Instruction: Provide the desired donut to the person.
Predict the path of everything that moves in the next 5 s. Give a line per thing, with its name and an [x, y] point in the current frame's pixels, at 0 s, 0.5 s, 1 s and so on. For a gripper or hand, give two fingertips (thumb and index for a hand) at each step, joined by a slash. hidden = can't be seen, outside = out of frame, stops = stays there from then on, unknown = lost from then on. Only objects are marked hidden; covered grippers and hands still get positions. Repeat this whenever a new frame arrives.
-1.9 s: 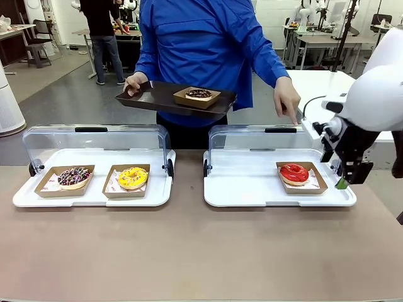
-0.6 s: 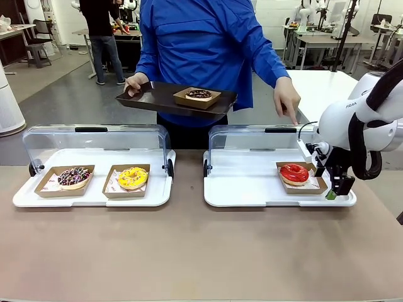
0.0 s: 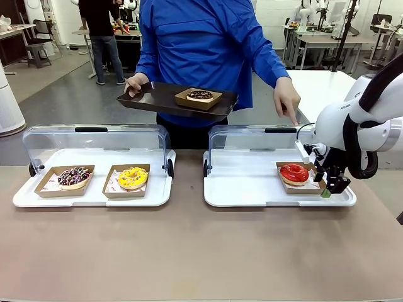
red glazed donut in paper box: [301, 177] [301, 177] [302, 176] [311, 167] [311, 148] [312, 140] stops
dark serving tray: [178, 100] [179, 100] [178, 98] [181, 98] [183, 98] [185, 98] [186, 99] [189, 101] [197, 113] [201, 118] [201, 118]
chocolate donut in paper box: [198, 99] [199, 99] [198, 97] [201, 96] [205, 96] [206, 96] [207, 96] [209, 97] [219, 109] [223, 114] [223, 115]
hand on the left: [140, 89]/[132, 96] [141, 89]/[133, 96] [140, 87]/[131, 94] [142, 87]/[134, 94] [144, 89]/[136, 96] [141, 90]/[137, 98] [135, 92]/[137, 99] [132, 94]/[138, 102] [136, 101]/[141, 114] [138, 104]/[142, 119] [138, 105]/[142, 120]
hand on the right: [280, 116]/[296, 125] [280, 116]/[296, 125] [280, 116]/[296, 125] [268, 110]/[274, 117] [249, 99]/[252, 109] [241, 94]/[244, 105] [241, 94]/[245, 104] [244, 96]/[247, 106] [257, 106]/[258, 118] [263, 110]/[263, 124] [264, 110]/[263, 125]
robot's right gripper: [319, 188]/[321, 193] [317, 191]/[319, 195] [321, 186]/[321, 187] [339, 179]/[339, 180] [347, 156]/[348, 157] stops

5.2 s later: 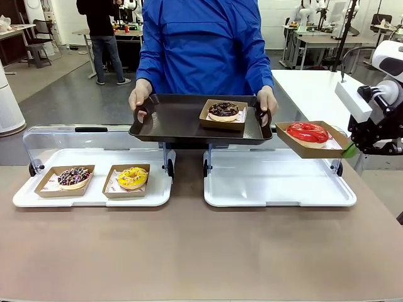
red glazed donut in paper box: [314, 139] [281, 118] [213, 96] [177, 102] [167, 108] [168, 110] [169, 112] [169, 110] [168, 104] [167, 98] [197, 93]
dark serving tray: [201, 118] [200, 119] [200, 118] [201, 118] [200, 117] [199, 117] [197, 117] [196, 114] [194, 107] [193, 101] [220, 95]
chocolate donut in paper box: [224, 115] [222, 115] [225, 115] [227, 114] [226, 113] [225, 113] [224, 112] [222, 109] [219, 103] [216, 96] [236, 89]
hand on the left: [138, 105]/[142, 120] [137, 105]/[141, 120] [138, 105]/[141, 120] [138, 105]/[142, 120] [137, 104]/[141, 119] [136, 104]/[140, 119] [135, 103]/[139, 119] [134, 101]/[138, 116] [133, 96]/[137, 110] [132, 90]/[136, 104] [166, 90]/[169, 102]
hand on the right: [264, 111]/[264, 125] [257, 107]/[263, 125] [261, 108]/[263, 124] [256, 104]/[263, 123] [249, 102]/[263, 122] [248, 102]/[261, 121] [247, 101]/[260, 121] [246, 99]/[257, 118] [245, 96]/[253, 111] [244, 93]/[249, 104] [258, 86]/[263, 92]
robot's right gripper: [345, 155]/[346, 155] [307, 131]/[308, 132] [227, 102]/[227, 102] [189, 114]/[188, 114] [180, 120]/[180, 120] [184, 114]/[184, 123] [184, 111]/[184, 124] [183, 103]/[182, 125] [189, 103]/[188, 125] [185, 101]/[184, 123] [185, 101]/[184, 123]

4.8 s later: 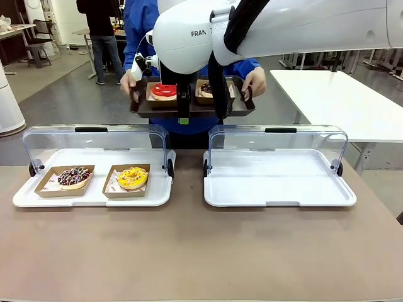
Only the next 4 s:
red glazed donut in paper box: [166, 94] [244, 92] [302, 105] [335, 114] [343, 116] [347, 116] [352, 117] stops
dark serving tray: [192, 97] [261, 93] [304, 104] [330, 111] [339, 113] [344, 113] [349, 114] stops
chocolate donut in paper box: [214, 92] [268, 84] [303, 94] [323, 100] [330, 102] [334, 103] [337, 105] stops
hand on the left: [132, 87]/[136, 101] [217, 94]/[218, 104] [289, 106]/[294, 115] [325, 114]/[333, 123] [329, 115]/[338, 125] [328, 115]/[338, 124] [328, 115]/[337, 124] [333, 114]/[341, 123] [337, 115]/[343, 124]
hand on the right: [243, 91]/[246, 99] [281, 78]/[287, 81] [290, 83]/[298, 86] [300, 89]/[309, 92] [306, 92]/[315, 93] [309, 91]/[319, 90] [312, 91]/[323, 88] [306, 90]/[317, 89] [303, 91]/[312, 94]
robot's right gripper: [185, 101]/[184, 123] [192, 92]/[185, 113] [277, 70]/[260, 88] [332, 89]/[312, 106] [323, 101]/[305, 115] [320, 96]/[303, 110] [325, 95]/[306, 109] stops

